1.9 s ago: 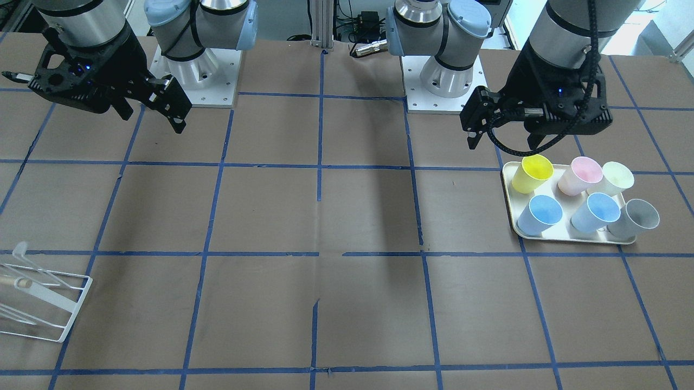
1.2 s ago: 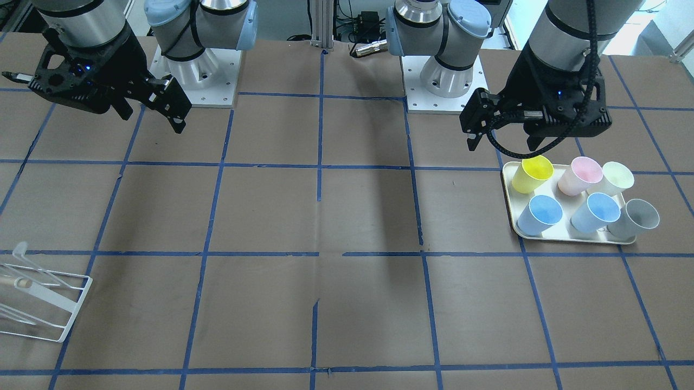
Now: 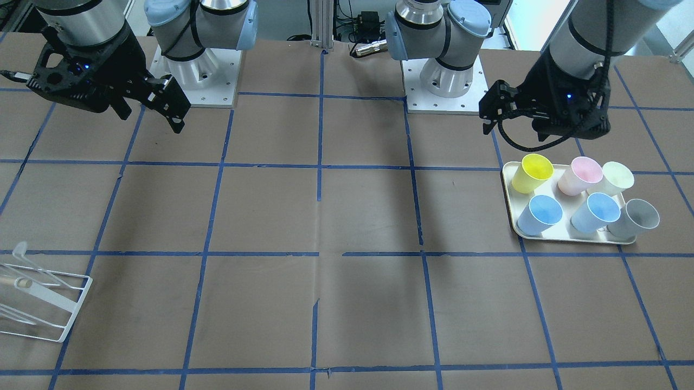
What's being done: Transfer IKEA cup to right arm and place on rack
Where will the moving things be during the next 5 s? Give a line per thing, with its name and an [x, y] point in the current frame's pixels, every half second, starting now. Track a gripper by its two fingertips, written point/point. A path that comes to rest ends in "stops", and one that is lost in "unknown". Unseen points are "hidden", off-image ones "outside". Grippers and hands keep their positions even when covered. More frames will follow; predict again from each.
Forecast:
yellow cup: [531, 174] [531, 174] [531, 174] [531, 174] [531, 174] [531, 174] [531, 174] [531, 174] [531, 168] [531, 157] [487, 132]
robot's left gripper: [536, 137]/[486, 131] [580, 160]/[538, 148] [585, 173]/[549, 161] [571, 180]/[536, 169] [566, 185]/[532, 172] [559, 186]/[528, 170] [550, 188]/[530, 177] [542, 185]/[537, 182] [550, 182]/[549, 181] [544, 168]/[543, 168] [485, 167]/[484, 166]
robot's right gripper: [178, 128]/[130, 115] [179, 127]/[131, 115] [180, 127]/[132, 114] [185, 128]/[138, 116] [229, 128]/[195, 118] [272, 127]/[255, 111] [290, 129]/[284, 102] [300, 123]/[298, 90] [302, 131]/[301, 96] [308, 123]/[311, 86] [311, 117]/[314, 78]

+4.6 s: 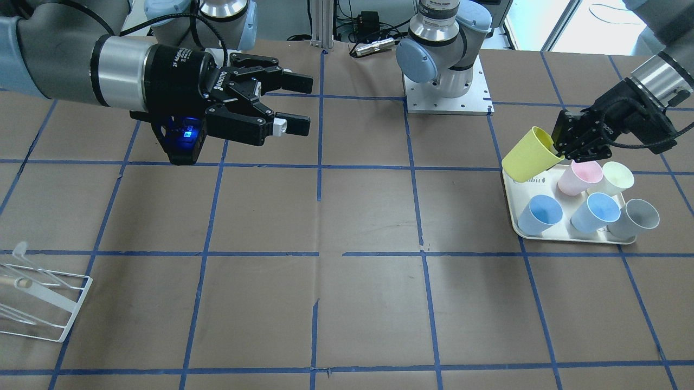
yellow cup: [531, 155] [478, 128] [427, 101] [397, 62] [377, 39] [372, 39] [373, 38] [374, 36] [373, 37] [371, 41] [358, 49]
robot's left gripper: [539, 167]/[538, 166] [472, 166]/[472, 165] [421, 121]/[421, 119] [391, 76]/[391, 74] [367, 65]/[367, 64] [364, 65]/[364, 63] [363, 59]/[363, 58] [363, 59]/[363, 57] [362, 62]/[363, 55] [366, 84]/[377, 26] [368, 85]/[379, 23]
robot's right gripper: [309, 122]/[311, 84] [312, 117]/[315, 78] [314, 120]/[317, 78] [317, 116]/[320, 72] [336, 102]/[334, 58] [340, 84]/[337, 40] [343, 75]/[340, 31] [360, 61]/[355, 29] [361, 58]/[357, 27] [356, 62]/[353, 32] [345, 69]/[343, 38]

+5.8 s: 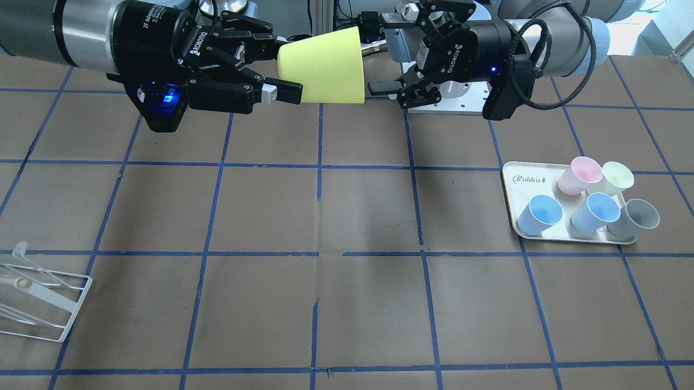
yellow cup: [323, 67] [291, 104] [259, 140] [212, 168] [142, 190] [58, 214] hidden hidden hidden [0, 321] [0, 321]
robot's left gripper: [367, 84]/[379, 22] [375, 115]/[369, 65] [442, 154]/[410, 129] [501, 165]/[454, 160] [492, 170]/[437, 168] [527, 143]/[473, 143] [527, 148]/[472, 150] [526, 147]/[470, 148] [524, 148]/[469, 149] [516, 148]/[462, 148] [516, 149]/[462, 148]
robot's right gripper: [300, 92]/[307, 58] [268, 109]/[280, 75] [231, 151]/[245, 120] [203, 178]/[202, 157] [129, 188]/[111, 173] [48, 209]/[17, 196] outside outside outside outside outside

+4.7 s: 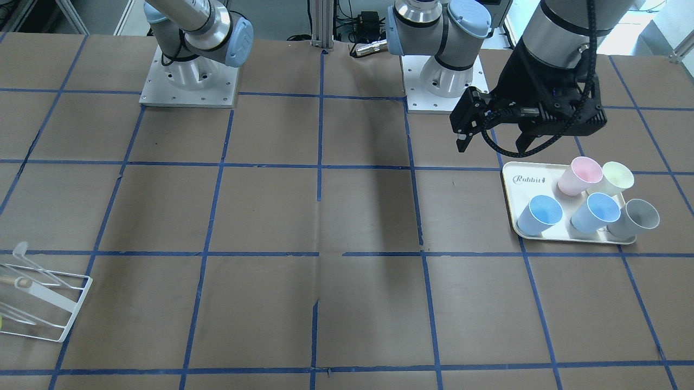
robot's right gripper: outside outside outside outside outside outside outside outside outside outside [44, 240]/outside

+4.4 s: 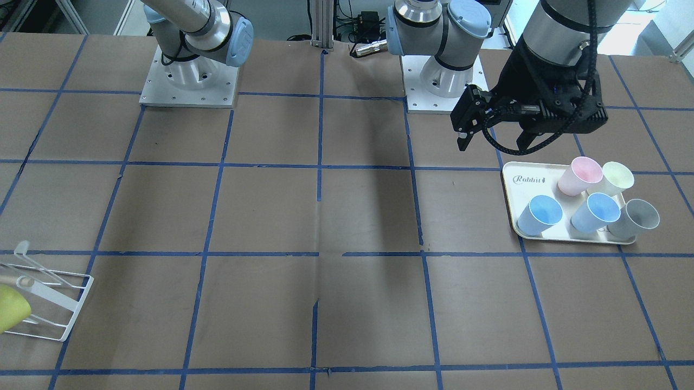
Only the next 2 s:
robot's right gripper: outside [31, 246]/outside [131, 187]/[70, 181] [168, 133]/[113, 124] [180, 99]/[130, 90]

